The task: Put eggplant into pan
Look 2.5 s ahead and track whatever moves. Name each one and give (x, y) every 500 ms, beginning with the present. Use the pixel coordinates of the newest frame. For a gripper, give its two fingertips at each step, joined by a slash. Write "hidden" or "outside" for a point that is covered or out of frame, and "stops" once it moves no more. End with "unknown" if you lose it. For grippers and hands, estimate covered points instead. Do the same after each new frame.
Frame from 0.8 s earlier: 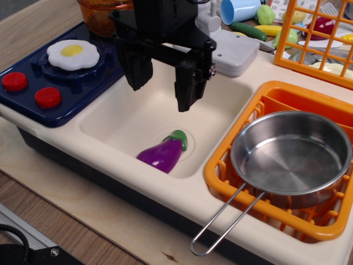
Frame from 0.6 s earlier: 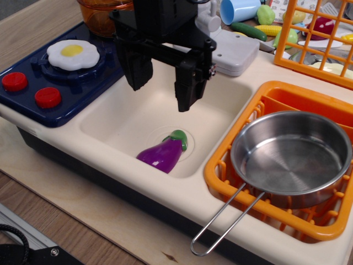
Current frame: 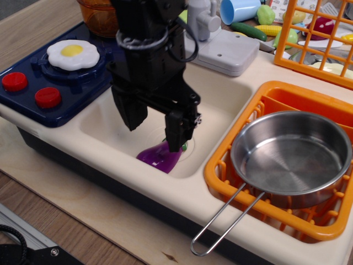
purple toy eggplant: (163, 154) (163, 153) (160, 142) (168, 116) (228, 110) (285, 146)
black robot gripper: (132, 130)/(174, 151) (138, 148)/(172, 165) (140, 149)/(171, 162) (150, 120)/(184, 131) (211, 106)/(258, 115) (285, 124)/(337, 134)

